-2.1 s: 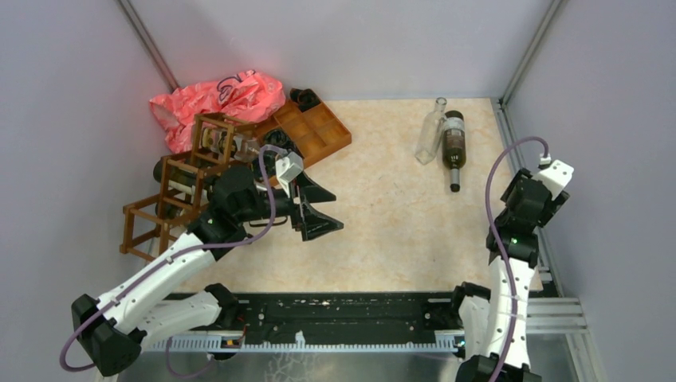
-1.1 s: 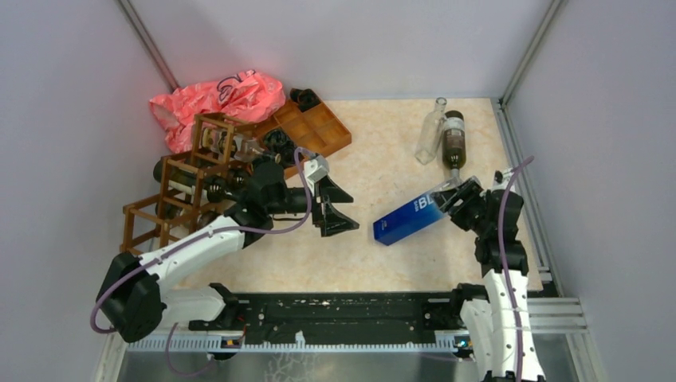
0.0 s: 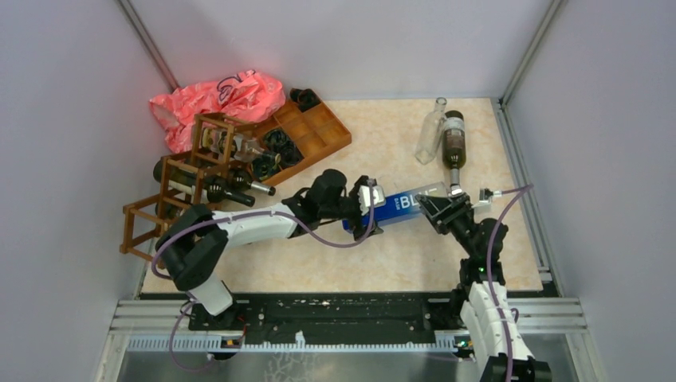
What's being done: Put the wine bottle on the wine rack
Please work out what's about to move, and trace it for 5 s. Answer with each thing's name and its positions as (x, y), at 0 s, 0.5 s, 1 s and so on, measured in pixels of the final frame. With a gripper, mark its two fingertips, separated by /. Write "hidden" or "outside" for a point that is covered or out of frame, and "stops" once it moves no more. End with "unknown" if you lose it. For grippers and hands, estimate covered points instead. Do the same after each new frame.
blue square bottle: (396, 208) (390, 213) (367, 223) (337, 234) (337, 247) (341, 252) stops
robot's left gripper: (377, 201)/(383, 231) (377, 209)/(381, 230) (342, 208)/(346, 229) (318, 226)/(316, 248) (320, 233)/(314, 255) (324, 236)/(317, 258) (325, 236)/(317, 258) (325, 236)/(317, 258) (324, 237)/(316, 259) (327, 230)/(317, 261) (328, 222)/(320, 256)
robot's right gripper: (418, 196)/(421, 204) (416, 200)/(419, 208) (407, 207)/(422, 211) (402, 219)/(418, 220) (388, 229)/(398, 227) (371, 245)/(380, 243) (360, 257)/(368, 251) (356, 265)/(363, 259) stops

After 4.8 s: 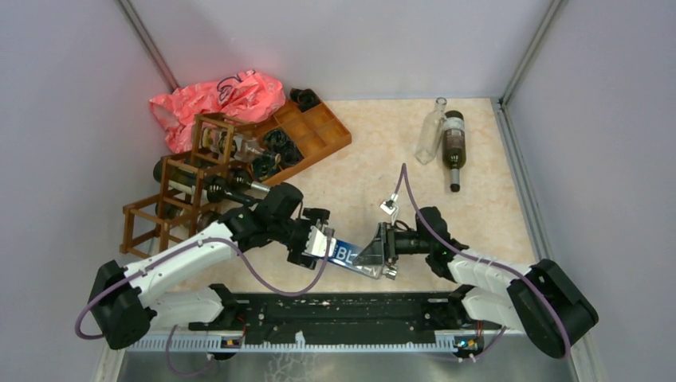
blue square bottle: (339, 252) (339, 254) (336, 250) (316, 252) (288, 259) (258, 254) (243, 252) (234, 251) (225, 249) (213, 246) (202, 243)
robot's left gripper: (328, 226)/(319, 258) (326, 212)/(325, 249) (323, 171)/(334, 211) (321, 163)/(335, 201) (294, 145)/(315, 183) (284, 143)/(307, 181) (281, 143)/(305, 179) (276, 145)/(300, 182) (272, 147)/(296, 184) (268, 148)/(293, 186) (264, 151)/(289, 188)
robot's right gripper: (353, 261)/(358, 260) (355, 263)/(360, 263) (353, 257)/(358, 257) (337, 258)/(342, 255) (308, 268)/(314, 264) (277, 262)/(284, 258) (262, 260)/(270, 257) (249, 257)/(258, 255) (243, 256)/(252, 254) (227, 254)/(238, 252) (213, 250)/(225, 249)

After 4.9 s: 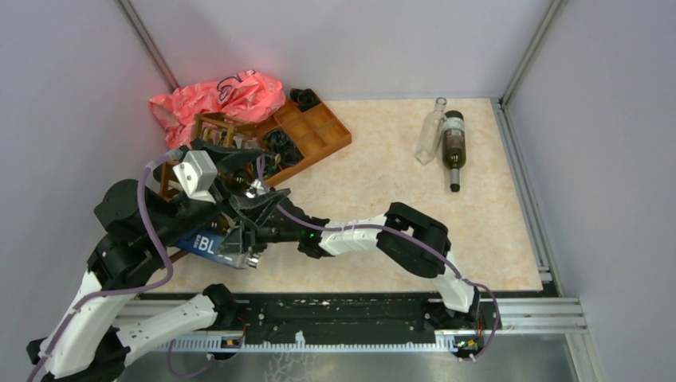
blue square bottle: (203, 243) (195, 241) (187, 239) (180, 237) (175, 236) (172, 235) stops
robot's left gripper: (265, 151)/(290, 188) (262, 154)/(288, 191) (257, 154)/(284, 191) (243, 154)/(272, 190) (224, 156)/(257, 189) (219, 157)/(253, 190) (220, 158)/(253, 191) (221, 157)/(252, 192) (238, 160)/(265, 195) (258, 164)/(282, 197) (286, 168)/(308, 197)
robot's right gripper: (215, 250)/(227, 249) (203, 248)/(215, 248) (195, 245)/(208, 245) (188, 243)/(201, 242) (183, 243)/(195, 240) (182, 243)/(196, 239) (178, 240)/(197, 228) (191, 237)/(209, 216) (226, 244)/(242, 220) (262, 237)/(278, 212) (313, 229)/(334, 207)

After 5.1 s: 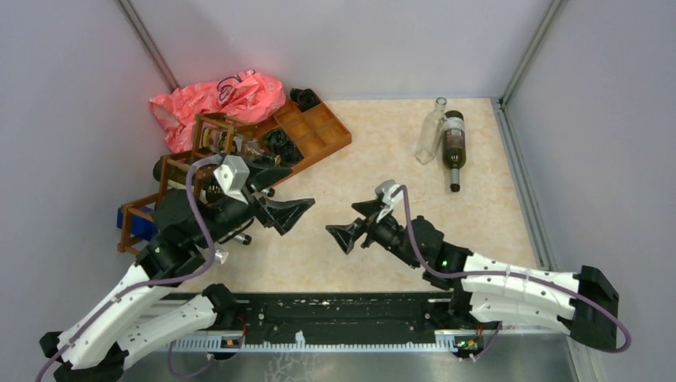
clear glass bottle: (431, 133) (431, 133) (431, 133) (431, 133) (431, 133) (431, 133) (428, 138) (419, 152) (396, 175) (372, 199) (368, 208)
robot's left gripper: (293, 170)/(314, 198) (311, 177)/(330, 203) (311, 177)/(330, 204) (311, 177)/(331, 204) (309, 179)/(328, 207) (307, 178)/(326, 206) (304, 180)/(324, 207) (304, 188)/(323, 214) (313, 199)/(331, 222) (315, 205)/(333, 228) (323, 210)/(339, 235)
robot's right gripper: (327, 224)/(351, 204) (377, 190)/(407, 185) (395, 183)/(425, 184) (414, 169)/(445, 174) (427, 143)/(456, 150) (425, 138)/(455, 134) (416, 126)/(436, 117) (412, 136)/(427, 132) (383, 164)/(392, 166) (377, 181)/(384, 187) (379, 189)/(385, 196)

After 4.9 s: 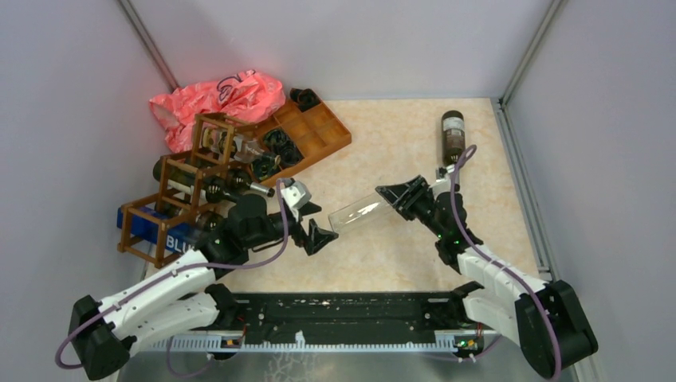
clear glass bottle: (368, 208) (368, 211) (368, 212) (367, 212) (365, 212) (354, 215) (343, 219) (340, 225) (341, 231) (343, 235) (345, 239)
robot's left gripper: (322, 209)/(338, 234) (332, 211)/(343, 240) (339, 213)/(346, 244) (350, 203)/(359, 231) (348, 210)/(353, 229) (323, 210)/(327, 230) (316, 216)/(319, 237) (319, 221)/(319, 242) (321, 226)/(320, 247) stops
robot's right gripper: (378, 188)/(385, 195) (379, 190)/(385, 197) (378, 193)/(384, 200) (377, 192)/(382, 199) (375, 191)/(381, 197) (368, 207)/(383, 204) (378, 213)/(400, 202) (378, 218)/(399, 200) (374, 229)/(389, 206) (372, 227)/(385, 200) (373, 227)/(385, 198)

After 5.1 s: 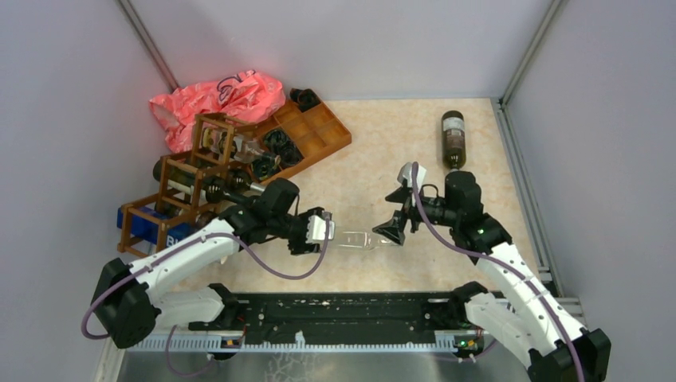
clear glass bottle: (345, 240) (349, 243) (352, 246) (352, 248) (351, 246) (350, 237) (336, 219) (303, 194) (263, 173) (193, 174) (188, 187)
robot's left gripper: (325, 230)/(322, 251) (325, 234)/(322, 255) (327, 236)/(324, 256) (327, 238)/(323, 258) (329, 221)/(326, 254) (318, 209)/(320, 245) (313, 197)/(322, 233) (291, 162)/(312, 198) (209, 133)/(242, 175) (199, 137)/(234, 178) (190, 142)/(226, 182)
robot's right gripper: (373, 228)/(385, 199) (362, 249)/(366, 218) (359, 268)/(359, 238) (359, 262)/(360, 242) (360, 263)/(362, 243) (365, 253)/(370, 234) (365, 245)/(372, 227) (349, 234)/(356, 218) (277, 197)/(285, 182) (191, 195)/(201, 181) (184, 208)/(195, 196)

